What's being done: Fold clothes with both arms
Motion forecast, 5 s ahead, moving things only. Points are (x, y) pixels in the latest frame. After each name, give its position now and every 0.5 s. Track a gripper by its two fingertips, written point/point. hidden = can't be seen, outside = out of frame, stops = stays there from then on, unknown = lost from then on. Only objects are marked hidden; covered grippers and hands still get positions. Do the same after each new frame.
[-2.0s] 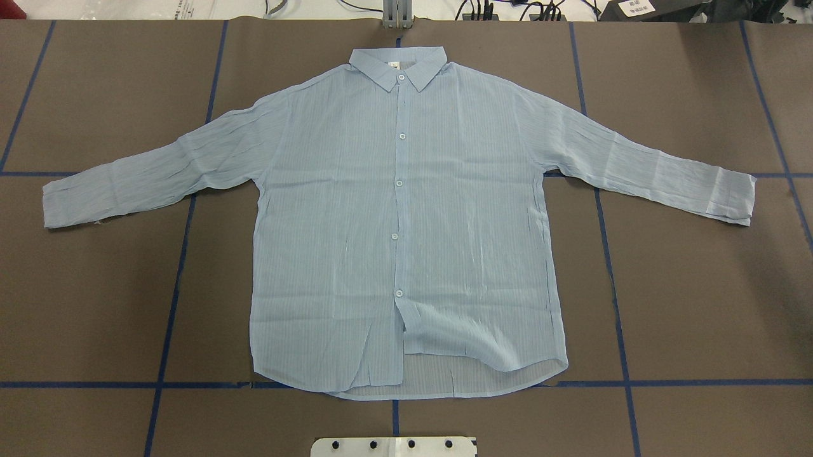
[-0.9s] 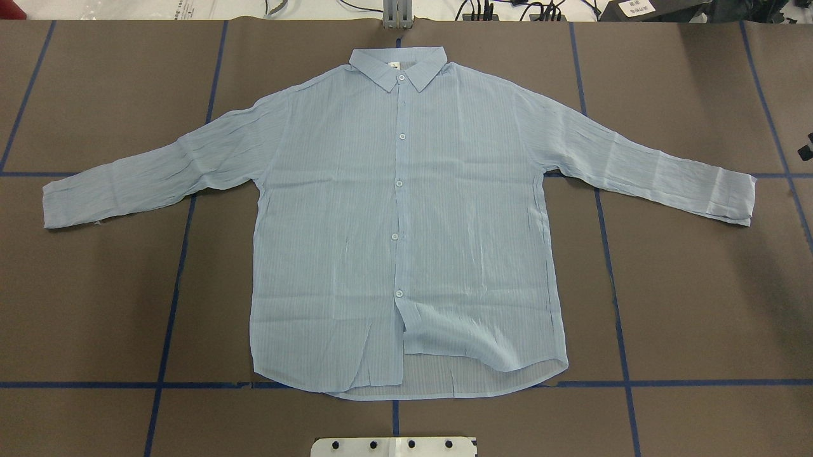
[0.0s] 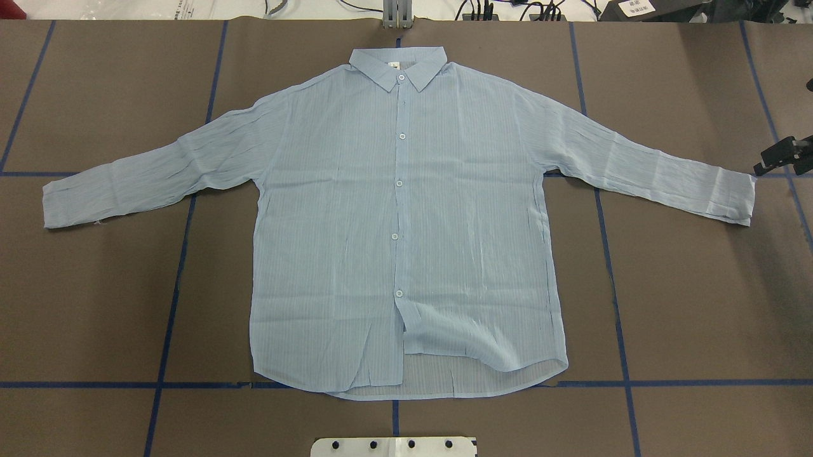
light blue shirt: (403, 221) (403, 221) (403, 221) (403, 221) (403, 221) (398, 221) (390, 221) (382, 221) (377, 222) stops
robot's right gripper: (758, 172)/(796, 171) (742, 176)/(777, 173) (735, 181)/(770, 178) (735, 184)/(765, 182) (747, 184)/(748, 184) (716, 160)/(716, 160) (585, 147)/(585, 147) (465, 131)/(466, 131) (376, 118)/(377, 119) (353, 126)/(354, 126) (332, 125)/(351, 140)

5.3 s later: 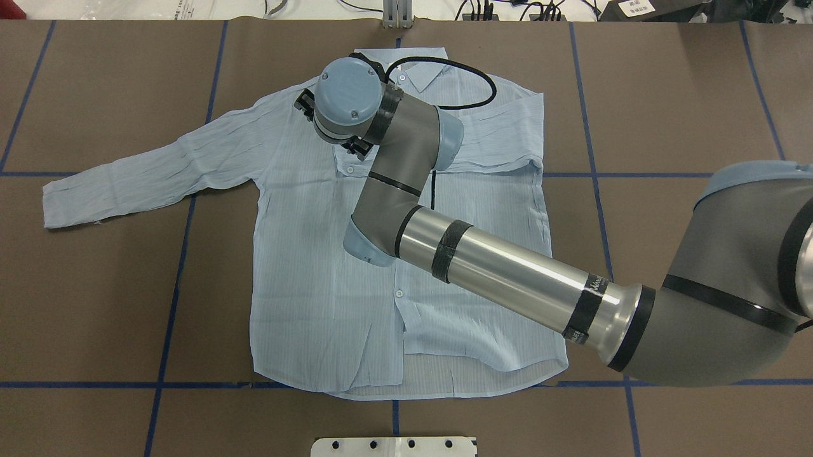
robot's left gripper: outside (35, 125)/(75, 128) (33, 162)/(75, 162) (8, 192)/(52, 190) (19, 187)/(61, 185) (27, 183)/(67, 181) (33, 182)/(71, 181) (35, 187)/(71, 185) (38, 190)/(68, 189) (45, 191)/(63, 190) (65, 179)/(65, 179)
robot's right gripper: (315, 120)/(349, 147) (318, 119)/(356, 151) (383, 133)/(422, 166) (440, 145)/(480, 176) (462, 152)/(502, 182) (464, 154)/(504, 184) (468, 158)/(508, 187) (469, 165)/(508, 194) (470, 170)/(510, 198) stops

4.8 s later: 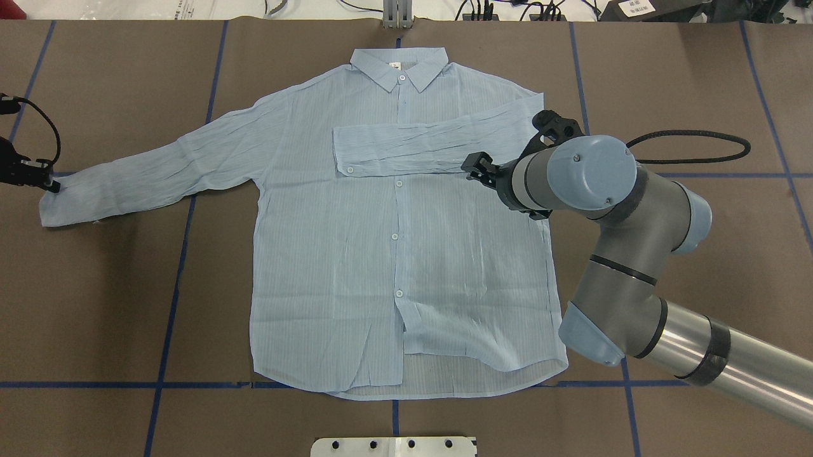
light blue shirt: (375, 222) (378, 222) (392, 225) (402, 227) stops
robot's left gripper: (55, 188)/(60, 188) (83, 159)/(83, 159) (213, 141)/(214, 141) (373, 152)/(373, 152) (445, 128)/(446, 127) (459, 112)/(460, 111) (462, 111)/(480, 90) (412, 127)/(449, 85) (337, 165)/(380, 138) (301, 179)/(346, 162) (298, 179)/(343, 162)
robot's right gripper: (472, 176)/(511, 203) (483, 174)/(522, 201) (532, 171)/(575, 192) (595, 168)/(641, 184) (623, 175)/(670, 188) (626, 178)/(673, 190) (627, 178)/(673, 191) (605, 191)/(651, 207) (557, 243)/(597, 265) (540, 319)/(579, 347) (551, 345)/(589, 373)

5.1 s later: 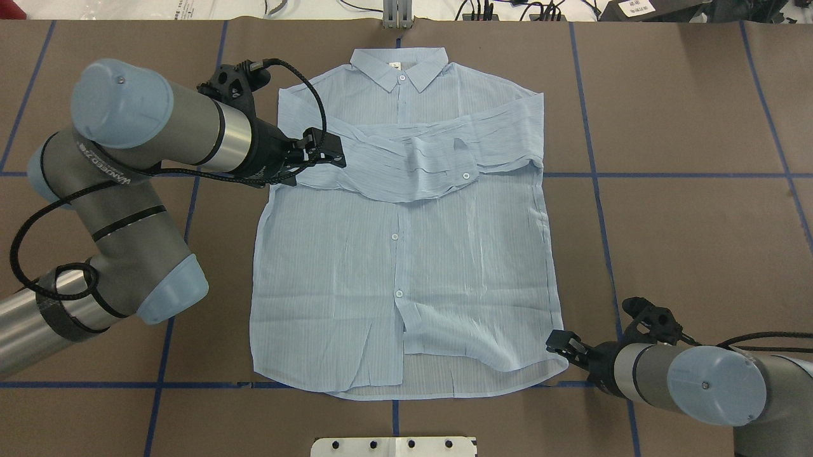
robot's left gripper: (297, 179)/(343, 162) (296, 179)/(341, 163) (294, 180)/(339, 163) (288, 184)/(333, 168) (254, 240)/(298, 224) (248, 314)/(293, 298) (250, 357)/(294, 341) (249, 363)/(286, 349) (252, 369)/(282, 356) (266, 364)/(269, 363) (270, 368)/(270, 368)
robot's right gripper: (551, 346)/(589, 373) (548, 349)/(583, 374) (552, 355)/(569, 367) (558, 357)/(558, 357) (559, 350)/(559, 350) stops

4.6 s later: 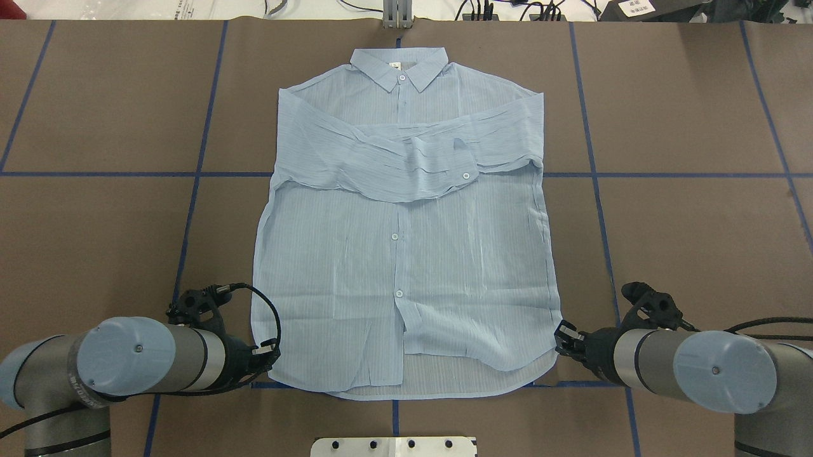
light blue shirt: (408, 228) (411, 233) (413, 236) (407, 195) (404, 170) (403, 161) (403, 153) stops
robot's left gripper: (268, 364)/(268, 364) (269, 372)/(269, 372) (267, 348)/(268, 348) (255, 235)/(255, 235) (262, 154)/(263, 153) (266, 122)/(266, 122) (263, 113)/(263, 113) (266, 109)/(266, 109) (272, 104)/(273, 104) stops
robot's right gripper: (560, 346)/(560, 346) (567, 345)/(567, 345) (588, 318)/(588, 319) (572, 244)/(572, 244) (557, 160)/(557, 161) (552, 127)/(552, 127) (536, 113)/(536, 114) (534, 109)/(534, 109) (536, 109)/(537, 109) (537, 109)/(537, 109) (530, 104)/(539, 110)

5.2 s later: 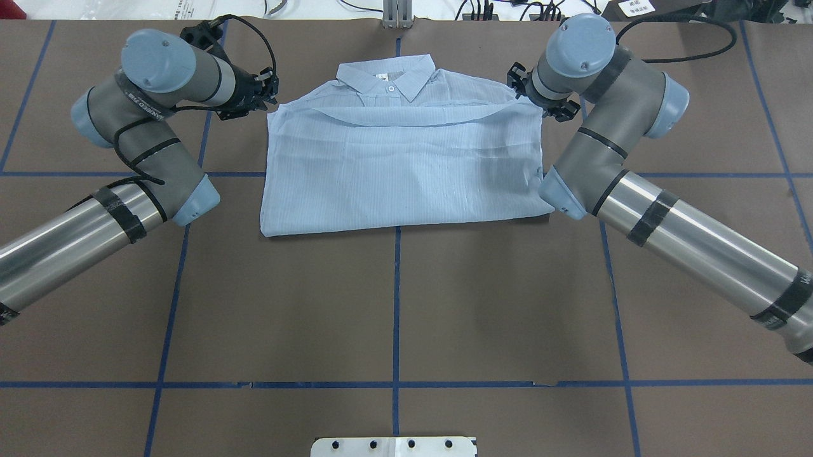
light blue shirt: (404, 150) (404, 150) (404, 150) (404, 150) (404, 150) (411, 163) (434, 213) (459, 280) stops
robot's left gripper: (266, 106)/(275, 100) (265, 106)/(274, 101) (264, 107)/(272, 102) (263, 108)/(272, 102) (264, 107)/(273, 101) (266, 106)/(275, 100) (273, 109)/(282, 103) (278, 138)/(287, 131) (289, 214)/(303, 202) (295, 254)/(313, 239) (297, 260)/(314, 247)
robot's right gripper: (523, 98)/(543, 112) (526, 131)/(561, 159) (533, 166)/(564, 196) (527, 183)/(557, 213) (535, 198)/(544, 208) (545, 223)/(545, 223) (535, 344)/(536, 344) (526, 440)/(545, 454) (512, 349)/(560, 393) (514, 281)/(556, 323) (511, 273)/(551, 314)

